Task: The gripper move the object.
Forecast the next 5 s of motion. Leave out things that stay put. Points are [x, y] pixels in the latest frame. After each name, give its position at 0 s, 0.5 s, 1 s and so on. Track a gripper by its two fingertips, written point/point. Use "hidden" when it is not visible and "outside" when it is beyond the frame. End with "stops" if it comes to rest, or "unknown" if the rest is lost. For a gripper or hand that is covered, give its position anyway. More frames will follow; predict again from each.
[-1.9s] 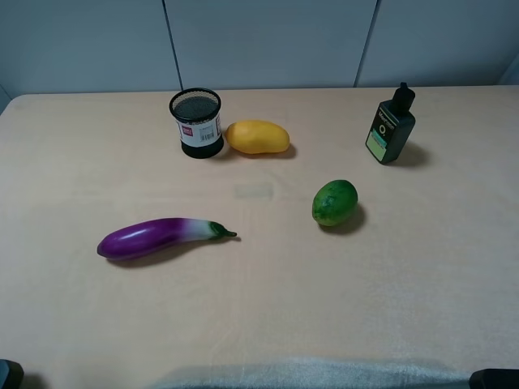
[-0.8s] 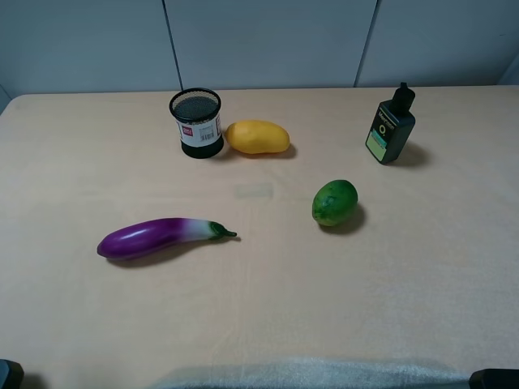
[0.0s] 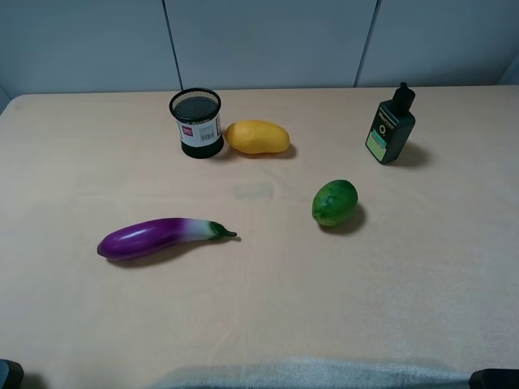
black robot gripper: outside outside outside [495, 169]/[517, 166] [475, 110]/[517, 104] [421, 87]/[480, 78] [388, 93]/[449, 82] [376, 112]/[432, 100] [367, 127]/[419, 113] [361, 137]/[410, 123] [364, 137]/[408, 124]

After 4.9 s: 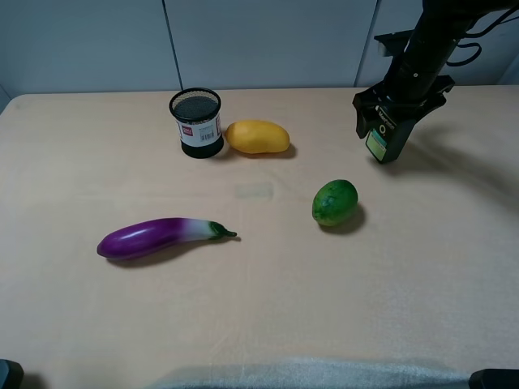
dark bottle with green label: [392, 126] [392, 126] [392, 126] [391, 115] [371, 85] [320, 67] [255, 88] [236, 107] [227, 127] [223, 139] [224, 139]
black robot gripper: [361, 137]/[410, 123] [375, 136]/[402, 126] [383, 135]/[397, 127] [382, 124]/[396, 116] [363, 93]/[377, 85] [313, 75]/[327, 67] [249, 97]/[262, 87] [229, 117]/[243, 106] [221, 137]/[234, 126] [217, 149]/[230, 139] [218, 149]/[231, 139]

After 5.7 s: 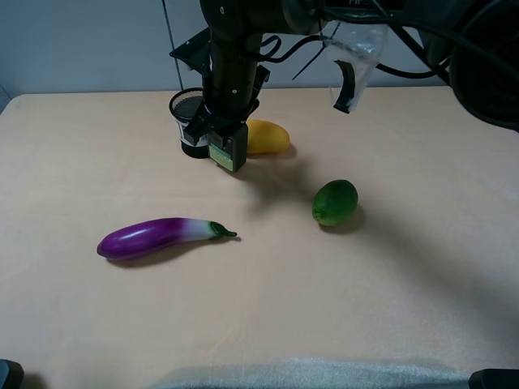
black robot gripper: [222, 145]/[235, 135] [223, 148]/[236, 138] [224, 151]/[236, 141] [216, 158]/[244, 137] [212, 158]/[248, 130] [211, 129]/[253, 94] [217, 82]/[267, 43] outside outside outside outside

